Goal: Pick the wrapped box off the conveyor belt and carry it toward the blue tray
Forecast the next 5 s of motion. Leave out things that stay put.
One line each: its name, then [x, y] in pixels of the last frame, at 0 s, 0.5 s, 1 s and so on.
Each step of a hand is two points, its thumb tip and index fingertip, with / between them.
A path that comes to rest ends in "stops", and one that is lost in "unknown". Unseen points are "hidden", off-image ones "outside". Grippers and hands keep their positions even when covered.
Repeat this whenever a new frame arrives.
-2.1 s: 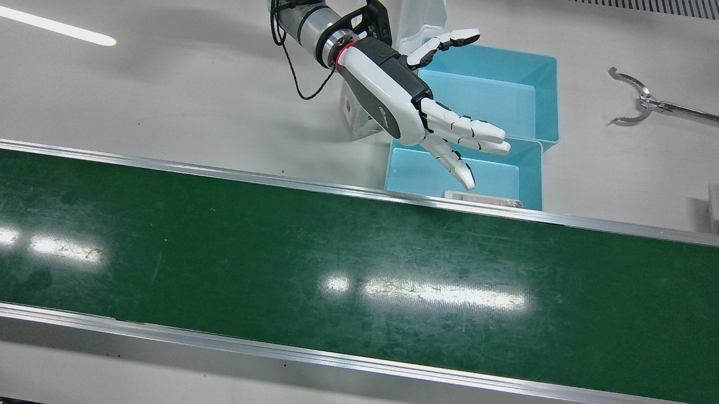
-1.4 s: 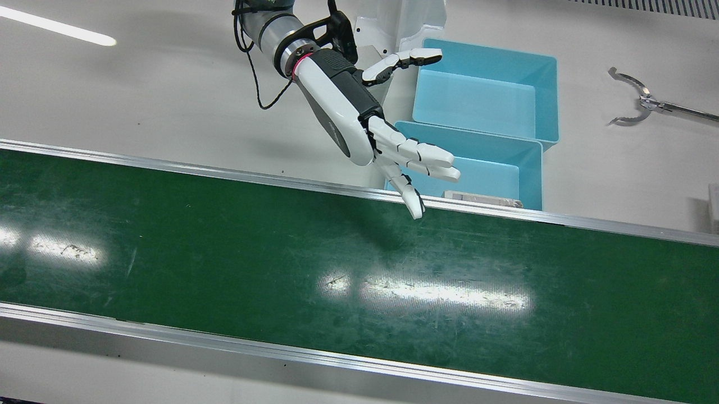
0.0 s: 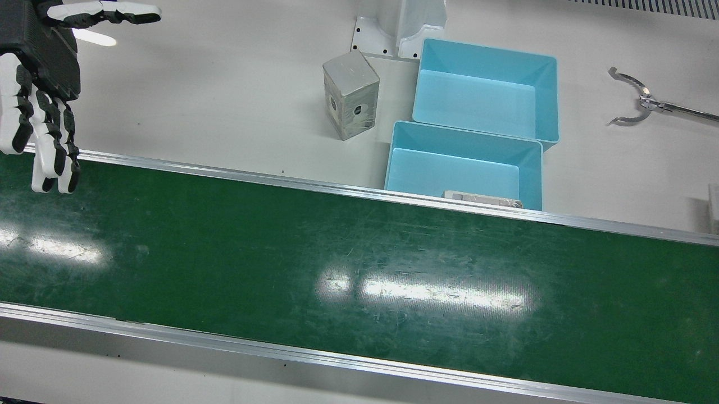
plastic-wrapped white box: hidden hidden hidden [717, 325] [712, 323] [708, 321] [700, 318] [687, 313] [672, 309] [657, 304] [642, 301]
white and black robot hand: [160, 15]/[11, 151] [126, 11]/[6, 151] [94, 7]/[0, 153] [112, 15]/[1, 191] [137, 17]/[26, 192] [161, 20]/[52, 193] [174, 20]/[64, 193] [174, 18]/[64, 192] [175, 17]/[66, 191] stops

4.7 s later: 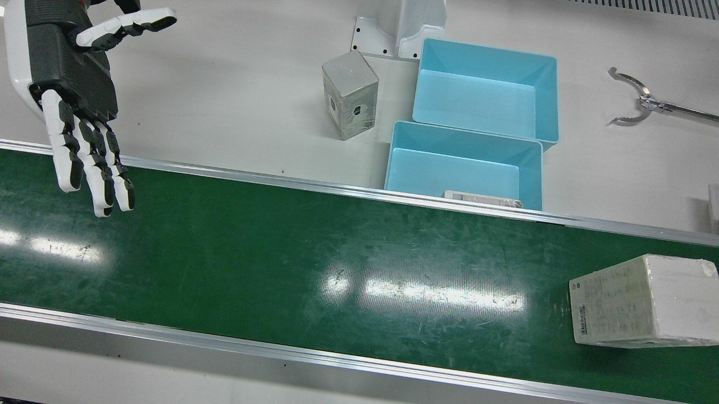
plastic-wrapped white box: [650, 302] [635, 299] [617, 297] [594, 294] [571, 291] [547, 287] [519, 284] [491, 280] [464, 276] [436, 271] [411, 268]
white and black robot hand: [176, 17]/[70, 190] [176, 17]/[70, 190] [177, 17]/[72, 190] [177, 20]/[77, 192] [178, 22]/[82, 194] [181, 26]/[87, 198] [190, 36]/[92, 210] [199, 47]/[97, 221] [223, 71]/[125, 244] [280, 128]/[203, 293] [315, 161]/[252, 321]

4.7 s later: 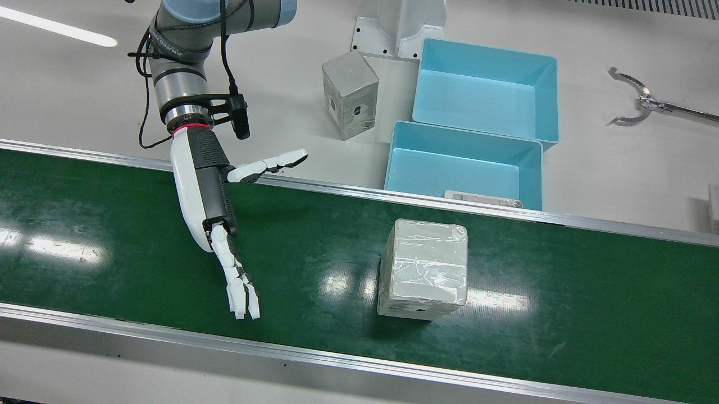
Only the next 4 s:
plastic-wrapped white box: [424, 269] [400, 266] [377, 263] [355, 260] [347, 240] [340, 221] [364, 190] [423, 144] [482, 99]
white and black robot hand: [307, 155]/[240, 316] [323, 167]/[262, 326] [339, 179]/[284, 335] [354, 190]/[305, 342] [351, 180]/[317, 307] [349, 170]/[329, 272] [374, 139]/[367, 226] [431, 85]/[434, 169] [488, 31]/[502, 111]

